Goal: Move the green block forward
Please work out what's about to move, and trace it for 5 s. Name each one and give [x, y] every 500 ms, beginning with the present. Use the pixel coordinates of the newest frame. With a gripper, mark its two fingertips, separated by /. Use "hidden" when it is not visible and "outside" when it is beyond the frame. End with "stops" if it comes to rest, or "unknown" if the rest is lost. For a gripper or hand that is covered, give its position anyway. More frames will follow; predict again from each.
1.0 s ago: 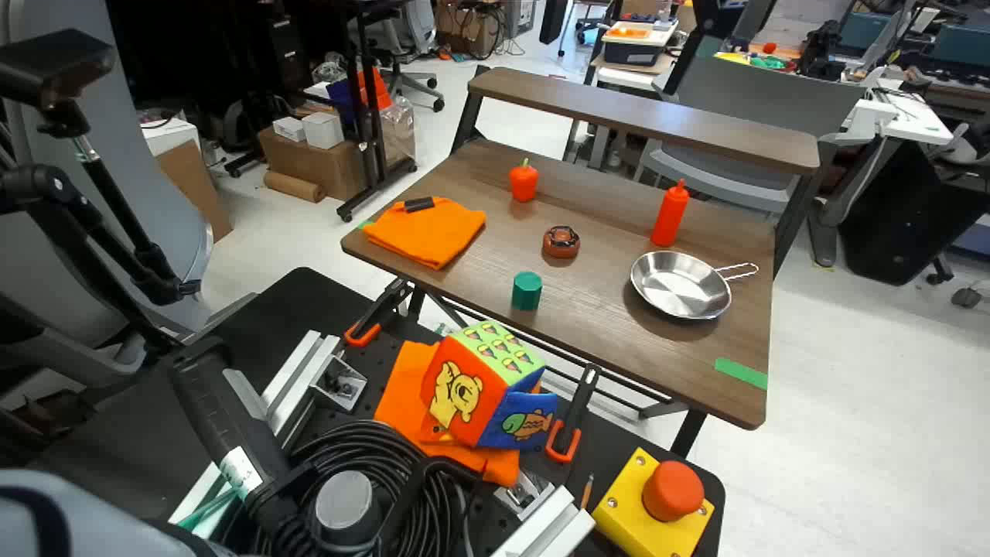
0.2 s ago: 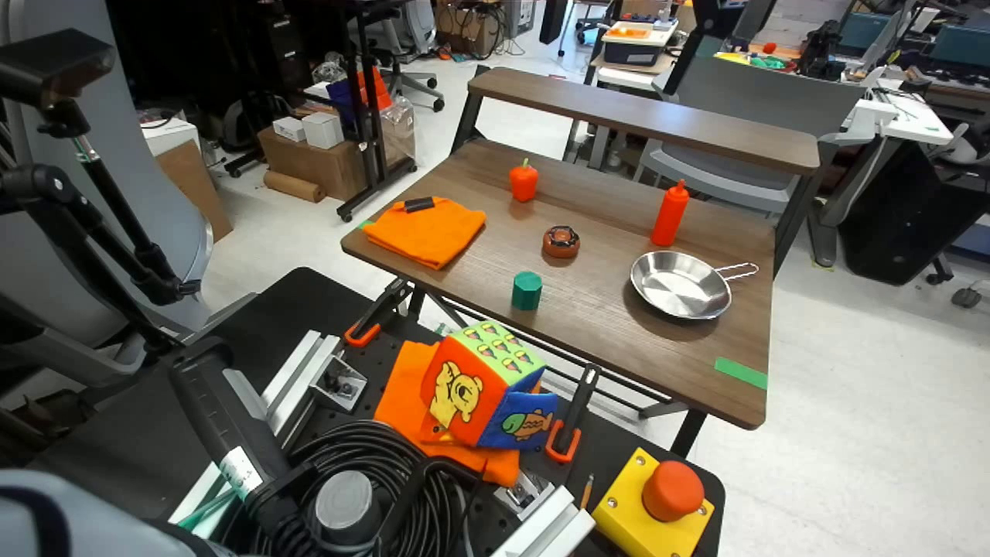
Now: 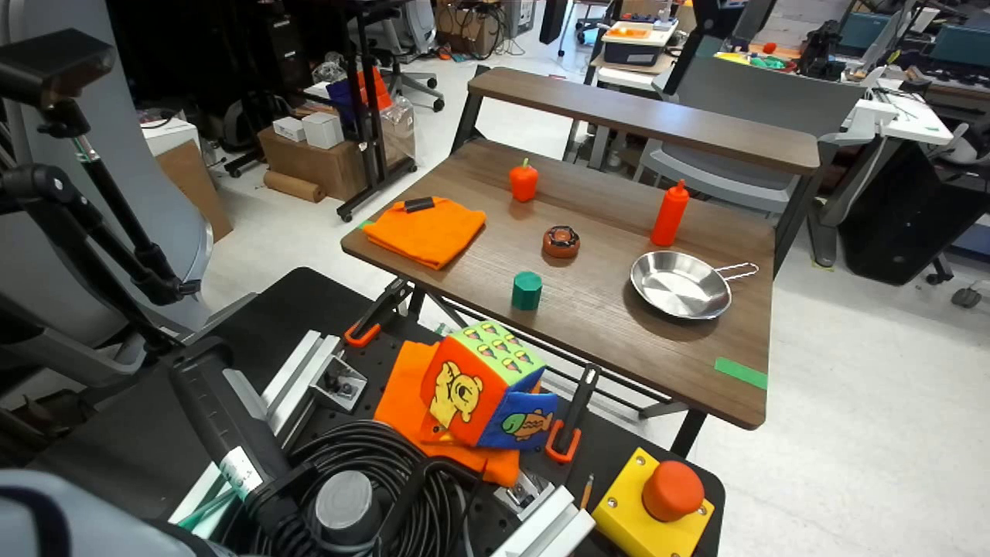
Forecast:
green cylindrical block: [526, 291] [526, 291] [526, 291] [526, 291] [526, 291] [524, 290] [523, 289] [536, 269] [578, 211] [605, 171] [600, 168]
gripper: [670, 88]/[557, 44] [631, 124]/[530, 86] [576, 185]/[500, 158] [573, 237]/[505, 214] [565, 265]/[503, 246] [553, 282]/[496, 265] [544, 297]/[505, 284] [541, 292]/[516, 283] [577, 238]/[552, 230] [631, 167]/[606, 160] [614, 177]/[593, 170]

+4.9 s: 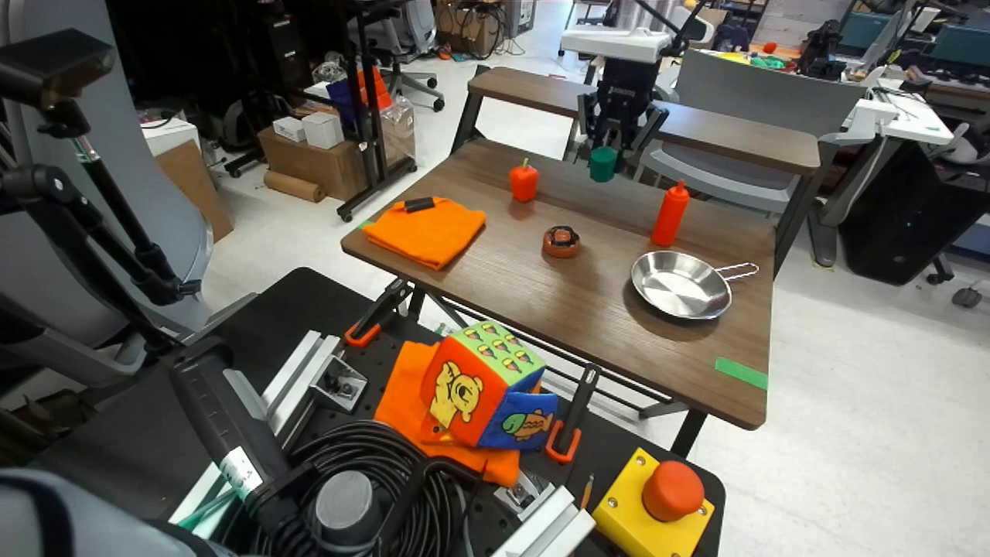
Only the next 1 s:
green cylindrical block: [602, 164] [588, 195] [582, 205]
gripper: [617, 173]/[596, 166] [600, 204]/[581, 198] [602, 199]/[569, 189]

